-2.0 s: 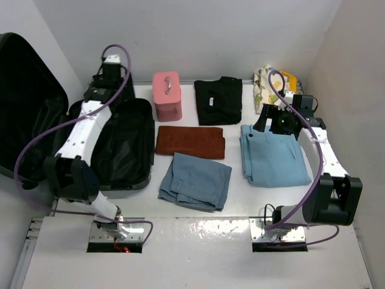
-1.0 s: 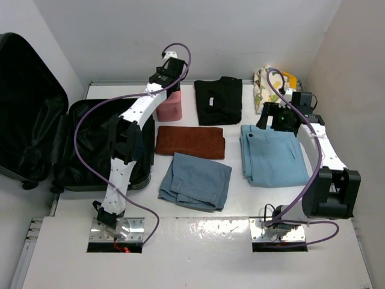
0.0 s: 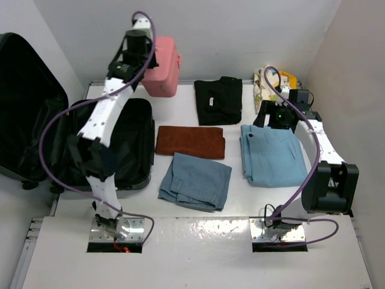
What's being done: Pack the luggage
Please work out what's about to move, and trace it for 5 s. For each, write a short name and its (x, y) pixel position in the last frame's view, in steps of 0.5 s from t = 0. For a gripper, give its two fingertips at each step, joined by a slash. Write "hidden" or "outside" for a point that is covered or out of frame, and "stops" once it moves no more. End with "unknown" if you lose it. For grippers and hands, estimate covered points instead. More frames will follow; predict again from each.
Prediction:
pink vanity case: (159, 67) (127, 91) (95, 115) (87, 125) (89, 127) (88, 128) (86, 131) (86, 131) (86, 131) (90, 129) (90, 131)
robot's left gripper: (150, 56)/(151, 56) (82, 77)/(84, 77) (67, 110)/(68, 110) (71, 108)/(72, 108) (76, 114)/(77, 114) (64, 116)/(80, 117) (67, 107)/(74, 108) (65, 121)/(65, 121) (81, 130)/(81, 130) (84, 124)/(84, 124) (91, 123)/(91, 123)
robot's right gripper: (254, 123)/(270, 124) (238, 125)/(253, 124) (230, 125)/(244, 124) (231, 126)/(245, 124) (233, 126)/(247, 124) (233, 127)/(248, 125) (233, 131)/(247, 128) (233, 133)/(247, 131) (228, 137)/(240, 134) (210, 140)/(218, 135) (210, 141)/(218, 136)

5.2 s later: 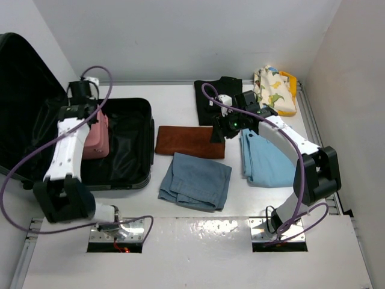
pink vanity case: (90, 131) (90, 131) (88, 129) (86, 125) (85, 122) (85, 125) stops
light blue folded trousers: (274, 157) (274, 157) (274, 157) (274, 157) (274, 157) (274, 157) (274, 157) (274, 157) (274, 157) (274, 157) (262, 151)
robot's left gripper: (83, 118)/(89, 118) (89, 141)/(89, 141) (96, 174)/(96, 174) (92, 163)/(92, 163) (87, 145)/(88, 145) (79, 134)/(88, 139) (133, 112)/(145, 126) (149, 104)/(165, 113) (138, 100)/(156, 103) (130, 101)/(149, 103) (156, 113)/(172, 115)
robot's right gripper: (211, 141)/(219, 136) (215, 141)/(223, 137) (217, 142)/(225, 137) (218, 142)/(225, 138) (217, 143)/(225, 138) (217, 144)/(226, 139) (223, 152)/(237, 147) (253, 151)/(273, 152) (244, 157)/(264, 158) (254, 160)/(255, 160) (240, 148)/(242, 149)

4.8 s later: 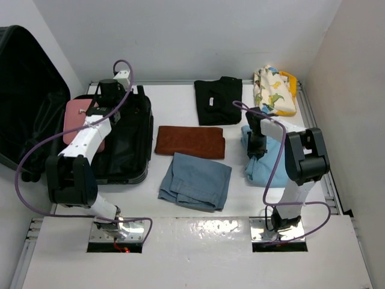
light blue folded trousers: (274, 157) (247, 145) (241, 145) (238, 144) (235, 143) (225, 135) (152, 103) (126, 124) (120, 131) stops
robot's left gripper: (133, 105)/(150, 105) (181, 120)/(195, 125) (207, 130)/(221, 139) (212, 135)/(226, 143) (218, 138)/(226, 141) (210, 130)/(213, 130) (129, 102)/(133, 101) (100, 133)/(105, 133) (101, 134)/(114, 136) (96, 59)/(122, 64) (188, 153)/(185, 172)
robot's right gripper: (252, 159)/(254, 160) (230, 139)/(233, 141) (224, 134)/(226, 136) (220, 133)/(222, 135) (220, 131)/(221, 133) (239, 112)/(247, 123) (245, 111)/(253, 121) (238, 113)/(246, 122) (234, 113)/(243, 122) (229, 125)/(241, 126) (253, 141)/(265, 145)

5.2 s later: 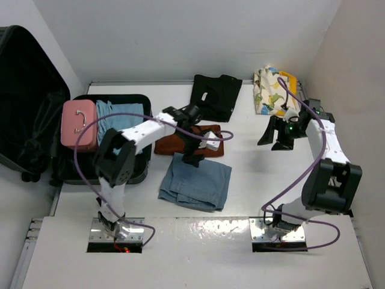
grey-blue folded jeans: (196, 182) (196, 182) (196, 182) (197, 181) (205, 172) (184, 151) (144, 127) (125, 125) (120, 125) stops
robot's left gripper: (205, 151)/(199, 168) (210, 160)/(201, 175) (210, 163)/(201, 177) (209, 160)/(201, 175) (206, 168)/(206, 169) (184, 113)/(184, 113) (131, 119)/(132, 119) (98, 119)/(99, 119) (104, 111)/(123, 114) (184, 103)/(197, 115) (175, 134)/(190, 141)
robot's right gripper: (259, 144)/(270, 149) (262, 150)/(274, 155) (263, 149)/(275, 153) (262, 148)/(274, 153) (262, 146)/(273, 151) (255, 140)/(266, 144) (248, 134)/(259, 138) (245, 134)/(256, 137) (238, 137)/(249, 138) (241, 130)/(254, 132) (252, 133)/(265, 136)

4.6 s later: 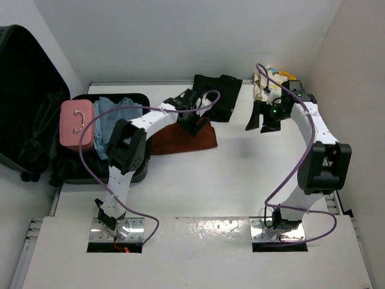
brown folded towel: (183, 137) (183, 137) (179, 142) (144, 138) (118, 162) (89, 163) (86, 163) stops
black garment with white label: (214, 98) (214, 98) (214, 98) (214, 98) (214, 98) (214, 98) (214, 98) (214, 98) (214, 98) (203, 97) (203, 115)
robot's left gripper: (183, 124)/(195, 135) (175, 136)/(190, 141) (181, 145)/(183, 145) (135, 138)/(137, 139) (102, 169)/(103, 170) (69, 170)/(71, 171) (73, 131)/(91, 144) (90, 100)/(112, 108) (87, 98)/(111, 103) (80, 98)/(105, 103) (78, 104)/(103, 108)
robot's right gripper: (246, 129)/(259, 131) (252, 133)/(265, 136) (253, 136)/(264, 139) (246, 145)/(256, 145) (236, 144)/(246, 143) (232, 144)/(242, 143) (232, 141)/(243, 139) (230, 98)/(246, 99) (228, 97)/(242, 106) (212, 98)/(220, 103) (217, 114)/(217, 115)

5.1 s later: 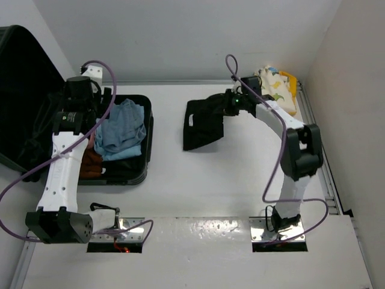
black garment with white label: (204, 122) (166, 130) (113, 114) (105, 134) (110, 149) stops
robot's left gripper: (74, 106)/(100, 109) (53, 112)/(81, 107) (29, 108)/(57, 96) (26, 113)/(53, 100) (55, 120)/(74, 120) (89, 142)/(92, 143) (122, 162)/(122, 162) (114, 168)/(114, 168) (122, 165)/(122, 165) (102, 89)/(123, 103) (96, 91)/(119, 97)
robot's right gripper: (213, 113)/(214, 113) (173, 124)/(173, 124) (112, 89)/(112, 89) (130, 147)/(131, 147) (131, 149)/(133, 148) (138, 142)/(151, 133) (181, 114)/(191, 109) (197, 116)/(207, 113) (200, 117)/(211, 113) (215, 108)/(231, 106) (255, 92)/(273, 94)

